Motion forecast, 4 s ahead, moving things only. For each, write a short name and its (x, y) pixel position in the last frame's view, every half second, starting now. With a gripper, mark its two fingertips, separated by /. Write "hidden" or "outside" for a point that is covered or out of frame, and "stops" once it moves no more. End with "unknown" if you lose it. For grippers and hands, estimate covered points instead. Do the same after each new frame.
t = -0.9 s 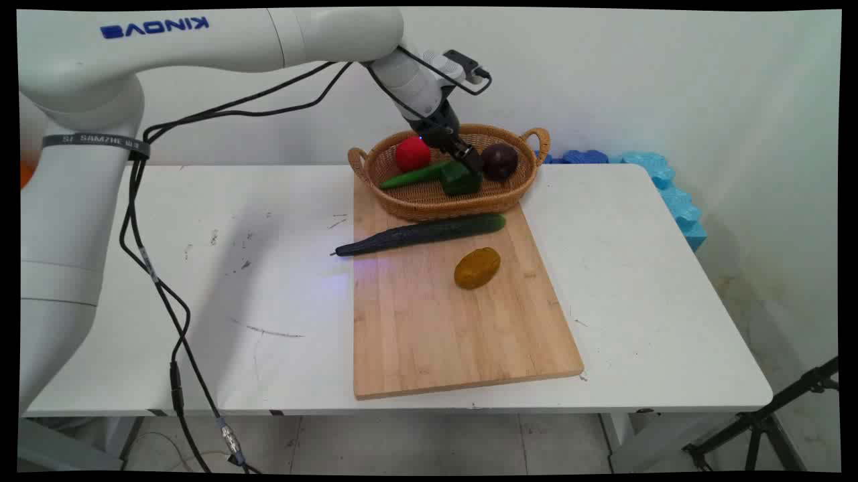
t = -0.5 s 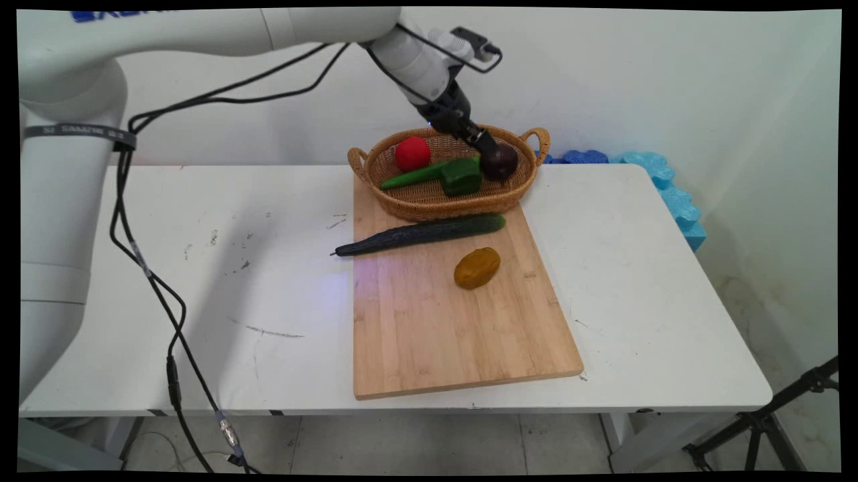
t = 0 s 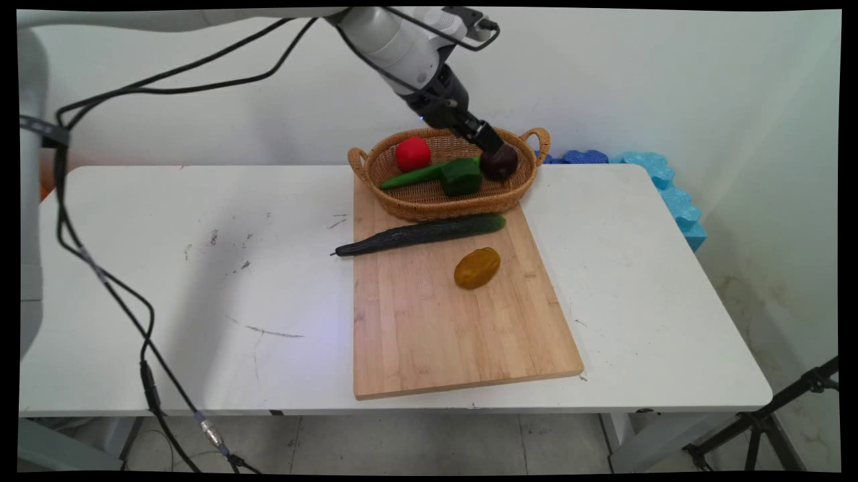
yellow-brown potato: (477, 268) (477, 268) (477, 268) (477, 268) (477, 268) (478, 264) (478, 241) (468, 185) (457, 163)
black robot gripper: (497, 149)/(487, 139) (490, 196)/(480, 183) (489, 245)/(479, 228) (494, 264)/(484, 246) (494, 272)/(483, 253) (492, 268)/(483, 255) (488, 244)/(480, 233) (478, 189)/(471, 178) (467, 164)/(460, 155)

